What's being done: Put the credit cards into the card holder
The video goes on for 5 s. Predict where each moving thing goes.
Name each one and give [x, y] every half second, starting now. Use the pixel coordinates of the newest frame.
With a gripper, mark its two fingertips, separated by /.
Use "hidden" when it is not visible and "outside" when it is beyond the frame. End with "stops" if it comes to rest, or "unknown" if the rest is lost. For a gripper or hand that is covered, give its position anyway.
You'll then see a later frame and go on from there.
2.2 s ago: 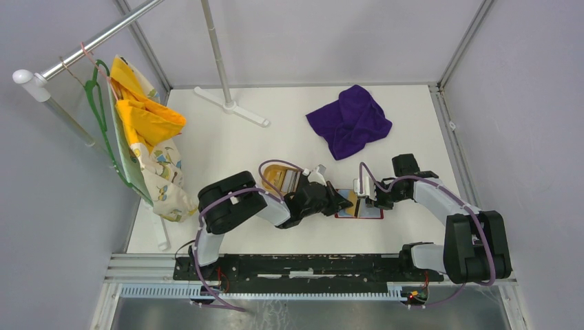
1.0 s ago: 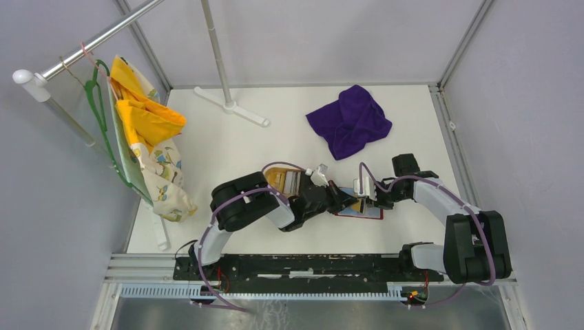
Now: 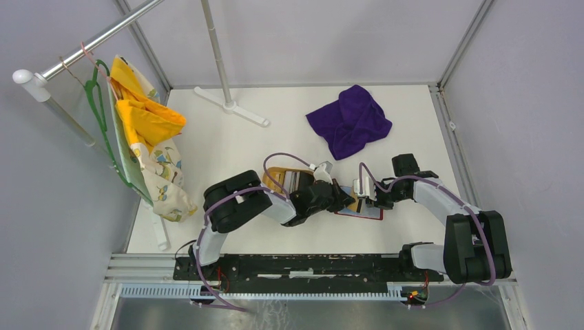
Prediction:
robot's left gripper: [353, 199]/[353, 199] [353, 198]/[353, 198] [352, 197]/[352, 197] [353, 197]/[353, 197] [356, 198]/[356, 198] [358, 199]/[358, 199] [357, 200]/[357, 200] [361, 201]/[361, 201] [362, 202]/[363, 202] stops
robot's right gripper: [367, 206]/[367, 201] [367, 206]/[367, 201] [367, 206]/[366, 201] [367, 206]/[366, 201] [366, 209]/[365, 203] [370, 207]/[369, 201] [380, 204]/[380, 199] [382, 209]/[382, 204] stops

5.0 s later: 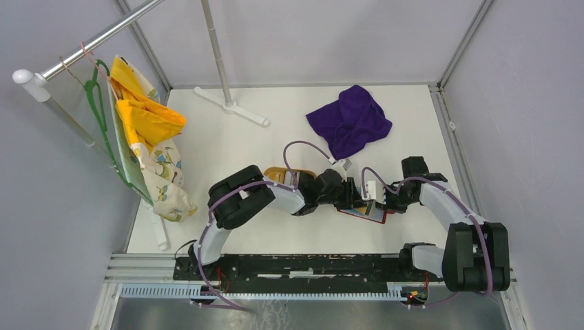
robot's left gripper: [361, 204]/[365, 204] [359, 203]/[364, 204] [363, 208]/[368, 209] [357, 208]/[364, 210] [348, 205]/[353, 206] [347, 202]/[347, 202] [357, 206]/[357, 206] [351, 204]/[352, 204] [311, 178]/[327, 183] [272, 173]/[292, 174] [279, 183]/[292, 183]
robot's right gripper: [384, 209]/[383, 204] [383, 209]/[383, 204] [382, 209]/[382, 204] [378, 210]/[377, 205] [374, 211]/[373, 205] [373, 211]/[373, 205] [373, 211]/[373, 205] [371, 206]/[371, 200] [359, 194]/[360, 166] [354, 195]/[358, 170] [354, 194]/[359, 170]

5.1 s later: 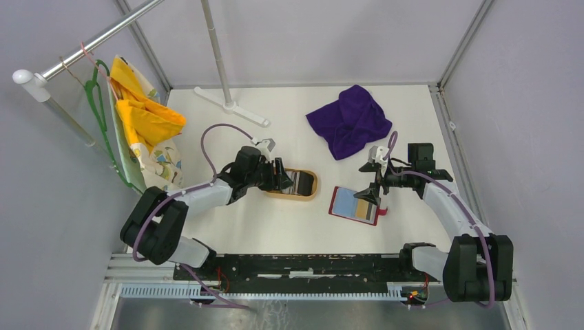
black credit card: hidden hidden hidden hidden hidden hidden hidden [279, 180] [277, 177] [286, 173] [319, 189]
robot's left gripper: [281, 183]/[292, 183] [284, 184]/[295, 184] [293, 183]/[300, 183] [295, 187]/[303, 186] [292, 183]/[299, 182] [288, 183]/[294, 181] [284, 183]/[290, 181] [281, 183]/[283, 182] [274, 177]/[274, 177] [286, 177]/[286, 177] [318, 192]/[318, 192]

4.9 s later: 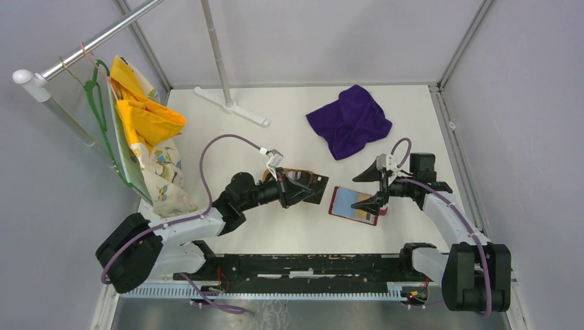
black credit card: [316, 189] [334, 193] [337, 192] [338, 192] [339, 190] [349, 179] [364, 182] [362, 197] [365, 204] stops
robot's left gripper: [314, 190]/[314, 190] [334, 195]/[334, 195] [337, 194]/[337, 194] [337, 195]/[337, 195] [337, 193]/[338, 194] [314, 179]/[329, 189] [319, 202]/[332, 209] [325, 205]/[338, 212] [327, 200]/[338, 206] [329, 202]/[338, 206] [331, 204]/[337, 207]
robot's right gripper: [351, 204]/[352, 180] [344, 199]/[345, 184] [343, 191]/[343, 184] [344, 189]/[345, 185] [345, 187]/[345, 187] [357, 175]/[357, 175] [371, 180]/[371, 180] [370, 195]/[370, 195] [374, 202]/[374, 202] [373, 205]/[373, 205] [370, 205]/[370, 205]

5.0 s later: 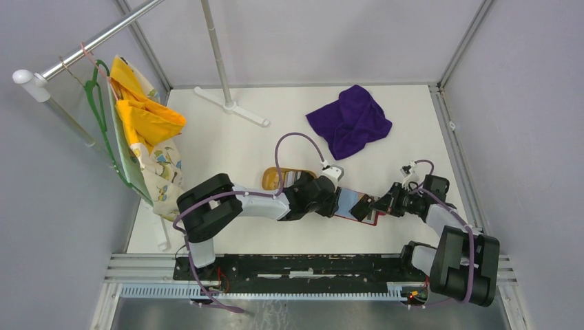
black credit card: [363, 208] [361, 207] [359, 209] [357, 207] [356, 207] [356, 207] hidden hidden hidden hidden [345, 201]
robot's left gripper: [330, 204]/[337, 207] [332, 203]/[338, 206] [333, 202]/[339, 206] [333, 202]/[339, 206] [333, 202]/[340, 206] [347, 203]/[353, 206] [371, 213]/[374, 215] [364, 208]/[369, 211] [356, 204]/[364, 207] [347, 201]/[357, 208] [326, 192]/[340, 200]
robot's right gripper: [370, 205]/[370, 205] [368, 204]/[368, 204] [366, 206]/[366, 206] [364, 204]/[364, 204] [361, 202]/[361, 202] [361, 202]/[362, 202] [361, 202]/[362, 202] [360, 201]/[362, 202] [362, 197]/[365, 199] [372, 180]/[375, 176] [361, 207]/[361, 195]

